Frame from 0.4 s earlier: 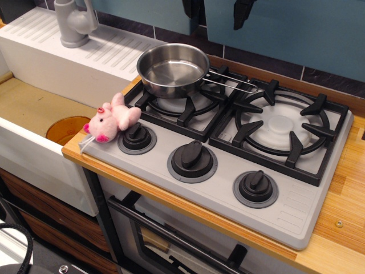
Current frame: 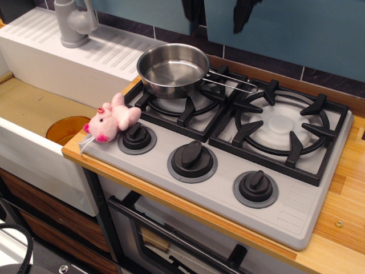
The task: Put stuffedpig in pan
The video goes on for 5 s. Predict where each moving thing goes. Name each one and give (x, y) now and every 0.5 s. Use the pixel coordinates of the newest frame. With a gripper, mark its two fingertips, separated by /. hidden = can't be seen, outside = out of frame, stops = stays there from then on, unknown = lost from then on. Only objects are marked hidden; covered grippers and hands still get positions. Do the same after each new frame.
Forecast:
black robot gripper: (189, 21)/(237, 33) (161, 33)/(206, 48) (134, 45)/(174, 63) (109, 60)/(146, 79) (96, 76)/(134, 96) (89, 79)/(127, 102) (89, 81)/(127, 102) (90, 85)/(126, 104) (91, 86)/(126, 104) (82, 109)/(119, 129) (75, 132)/(109, 146)

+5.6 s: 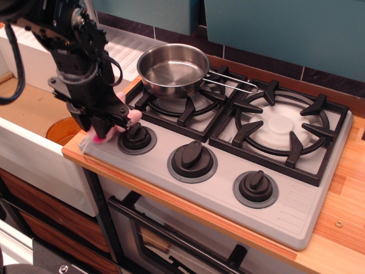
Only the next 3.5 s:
pink stuffed pig: (112, 119) (93, 64) (121, 18) (154, 28) (168, 67) (175, 67) stops
black robot gripper: (87, 131)/(102, 138) (65, 68)/(81, 77) (93, 18)/(109, 26) (128, 32)/(143, 41) (139, 35)/(169, 52) (130, 37)/(166, 57) (143, 40)/(182, 60) (157, 43)/(198, 62)

